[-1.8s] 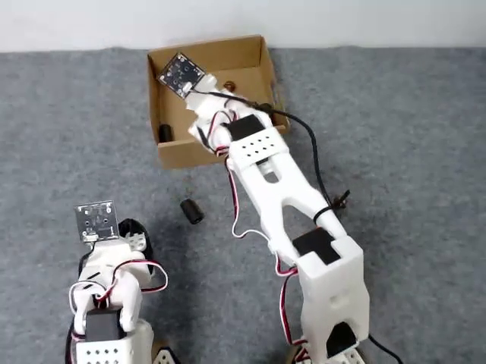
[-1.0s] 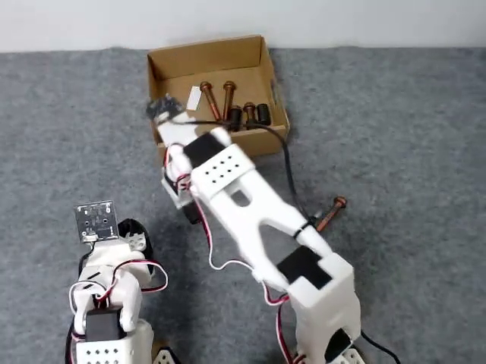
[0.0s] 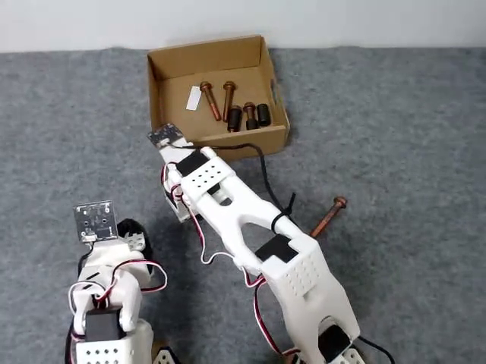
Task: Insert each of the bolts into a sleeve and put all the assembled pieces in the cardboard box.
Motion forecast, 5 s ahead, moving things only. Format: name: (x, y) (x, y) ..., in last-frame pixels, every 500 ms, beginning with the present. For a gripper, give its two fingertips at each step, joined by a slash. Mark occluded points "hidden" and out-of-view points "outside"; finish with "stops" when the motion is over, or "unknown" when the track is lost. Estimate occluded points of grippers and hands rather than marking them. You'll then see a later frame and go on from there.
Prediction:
black sleeve: hidden hidden hidden (345, 239) (364, 248) (376, 250) stops
left gripper: (125, 223)/(131, 221) (124, 223)/(131, 221) (147, 208)/(155, 207) (163, 204)/(170, 204) (214, 187)/(224, 190) (279, 202)/(294, 211) (304, 205)/(320, 216) (318, 205)/(336, 217) (329, 204)/(336, 210) (339, 176)/(348, 181) (307, 103)/(318, 108)
right gripper: (187, 215)/(200, 207) (207, 193)/(221, 185) (295, 172)/(311, 168) (326, 230)/(347, 228) (351, 248)/(373, 252) (363, 249)/(385, 256) stops

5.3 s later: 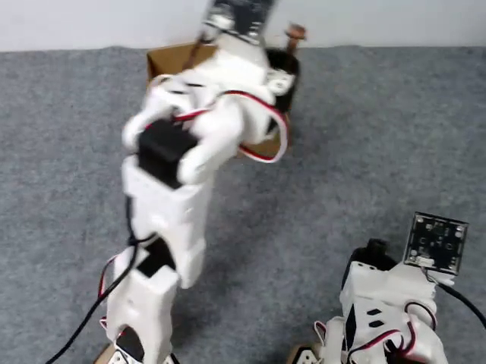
black sleeve: (376, 250) (354, 248) (301, 227) (265, 220) (242, 218) (241, 217) (237, 217) (233, 222) (233, 224) (235, 223) (266, 192)
copper bolt: (288, 58) (224, 109) (200, 145) (214, 170) (227, 185) (213, 165) (213, 168) (215, 177) (222, 192) (232, 211) (267, 187)
left gripper: (282, 52)/(295, 58) (217, 105)/(231, 111) (193, 140)/(208, 144) (206, 163)/(220, 167) (219, 177)/(232, 180) (204, 158)/(219, 161) (203, 161)/(218, 163) (206, 168)/(220, 170) (205, 181)/(225, 192) (203, 199)/(232, 223) (162, 199)/(180, 212)
right gripper: (363, 250)/(385, 256) (342, 249)/(364, 251) (290, 231)/(311, 227) (255, 227)/(274, 215) (232, 228)/(249, 210) (230, 223)/(249, 208) (226, 222)/(244, 206) (221, 228)/(237, 210) (221, 230)/(237, 211) (224, 227)/(240, 208) (254, 194)/(275, 184)

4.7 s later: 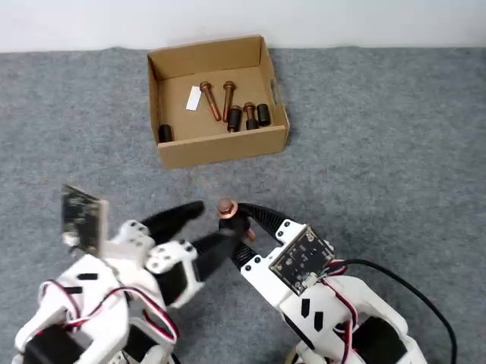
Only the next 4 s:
black sleeve: (235, 223) (286, 171) (257, 90) hidden hidden (234, 119) stops
copper bolt: (236, 218) (287, 166) (257, 89) hidden (230, 123) stops
left gripper: (202, 206)/(235, 235) (135, 195)/(143, 196) (126, 226)/(133, 225) (126, 224)/(133, 224) (126, 224)/(133, 224) (128, 238)/(136, 237) (131, 249)/(139, 249) stops
right gripper: (225, 226)/(241, 207) (274, 173)/(297, 169) (248, 98)/(266, 91) (237, 116)/(251, 108) (229, 125)/(253, 108) (257, 125)/(277, 113) (302, 155)/(320, 151) (319, 206)/(334, 203) (332, 246)/(345, 245)

